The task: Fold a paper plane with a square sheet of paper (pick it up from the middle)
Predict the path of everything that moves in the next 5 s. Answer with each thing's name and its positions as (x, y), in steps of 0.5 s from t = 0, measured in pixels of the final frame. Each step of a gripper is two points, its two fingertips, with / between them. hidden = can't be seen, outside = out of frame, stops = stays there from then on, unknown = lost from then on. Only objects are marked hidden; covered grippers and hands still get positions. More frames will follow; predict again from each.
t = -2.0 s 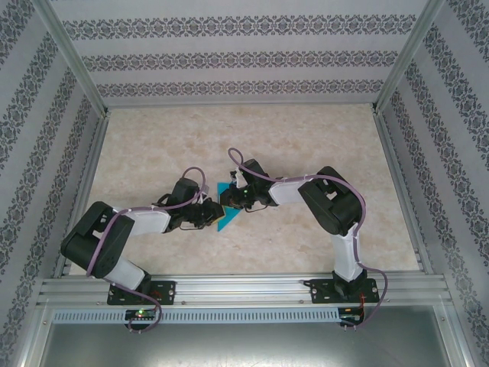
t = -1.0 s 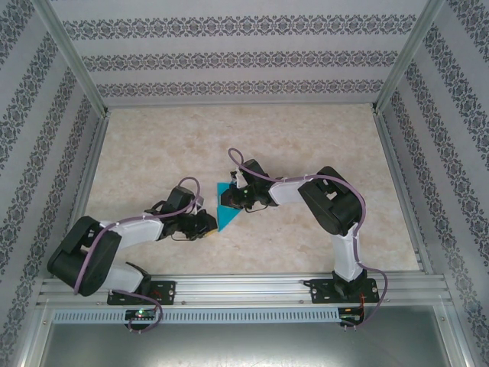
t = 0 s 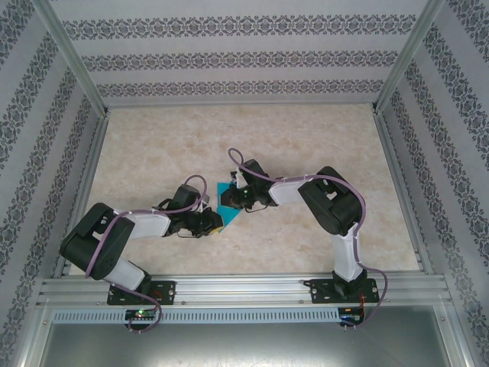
robot's left gripper: (221, 228)/(224, 227) (216, 236)/(219, 234) (212, 221)/(215, 219) (213, 218)/(216, 217) (223, 214)/(225, 213) (221, 219)/(223, 217) (221, 220)/(221, 220) stops
robot's right gripper: (221, 204)/(223, 204) (221, 204)/(223, 204) (221, 204)/(222, 205) (220, 205)/(222, 206) (220, 205)/(222, 206) (220, 205)/(222, 206) (228, 197)/(230, 199) (217, 207)/(218, 207) (227, 199)/(228, 199) (234, 187)/(236, 188) (241, 179)/(242, 180)

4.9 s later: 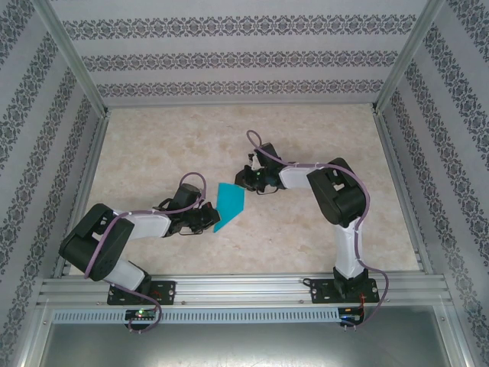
robot's left gripper: (219, 221)/(220, 220) (219, 221)/(220, 220) (219, 221)/(220, 220) (219, 221)/(220, 220) (219, 221)/(220, 221) (222, 211)/(223, 210) (226, 213)/(227, 213) (226, 217)/(226, 217) (218, 229)/(219, 229) (214, 237)/(214, 237) (212, 224)/(212, 224)
robot's right gripper: (236, 183)/(238, 184) (242, 174)/(244, 175) (220, 196)/(222, 196) (223, 198)/(225, 198) stops

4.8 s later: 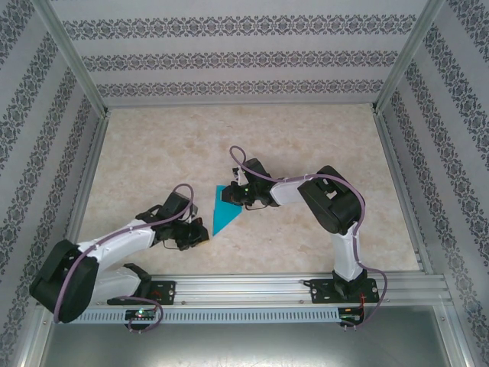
robot's left gripper: (208, 240)/(209, 240) (219, 218)/(219, 218) (222, 216)/(222, 216) (222, 216)/(222, 216) (222, 217)/(222, 216) (222, 216)/(223, 216) (222, 216)/(223, 216) (222, 216)/(223, 216) (222, 216)/(223, 216) (221, 218)/(222, 218) (217, 210)/(221, 208)
robot's right gripper: (222, 199)/(224, 199) (222, 199)/(224, 199) (222, 199)/(224, 199) (222, 201)/(223, 201) (225, 198)/(227, 199) (234, 186)/(236, 187) (232, 182)/(234, 182) (230, 192)/(232, 193) (245, 179)/(246, 180) (245, 182)/(250, 184) (243, 208)/(250, 211)

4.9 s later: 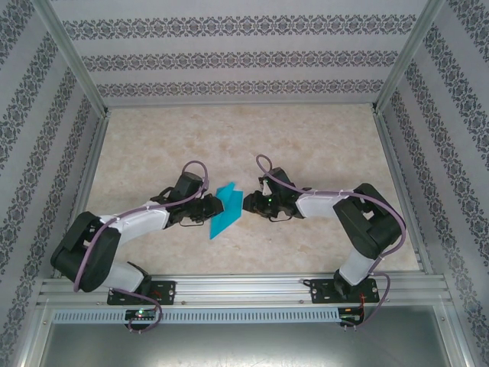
teal folded paper: (226, 207) (226, 207) (226, 208) (226, 208) (226, 208) (225, 208) (225, 206) (236, 200) (267, 191) (251, 205) (246, 205)
robot's left gripper: (219, 211)/(223, 210) (211, 213)/(215, 212) (211, 216)/(216, 215) (211, 216)/(217, 214) (212, 216)/(217, 215) (213, 216)/(218, 215) (213, 216)/(218, 214) (211, 210)/(217, 208) (183, 203)/(190, 199) (174, 204)/(182, 200) (189, 209)/(197, 206)
robot's right gripper: (244, 207)/(251, 210) (238, 210)/(244, 214) (235, 211)/(240, 214) (237, 209)/(244, 214) (237, 211)/(243, 215) (230, 207)/(237, 211) (224, 202)/(228, 205) (230, 196)/(230, 196) (271, 171)/(271, 170) (239, 203)/(248, 198) (249, 192)/(267, 192)

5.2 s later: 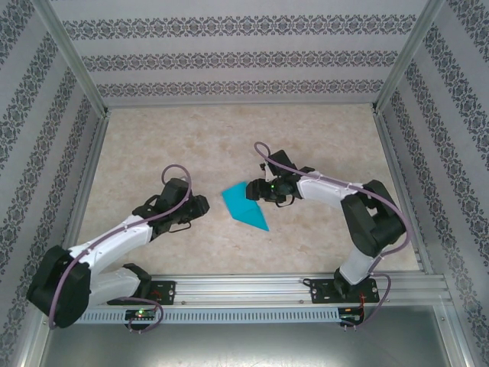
robot's left gripper: (198, 208)/(206, 205) (206, 208)/(214, 205) (209, 208)/(217, 205) (210, 208)/(218, 205) (213, 208)/(221, 205) (223, 208)/(232, 204) (232, 211)/(240, 207) (241, 204)/(248, 201) (244, 200)/(251, 196) (248, 198)/(249, 197) (239, 195)/(240, 195)
robot's right gripper: (249, 196)/(264, 198) (248, 196)/(255, 198) (252, 199)/(258, 203) (251, 199)/(253, 200) (249, 216)/(250, 216) (255, 218)/(256, 219) (255, 218)/(256, 219) (255, 218)/(256, 219) (255, 218)/(256, 219) (255, 217)/(256, 219) (246, 210)/(254, 209)

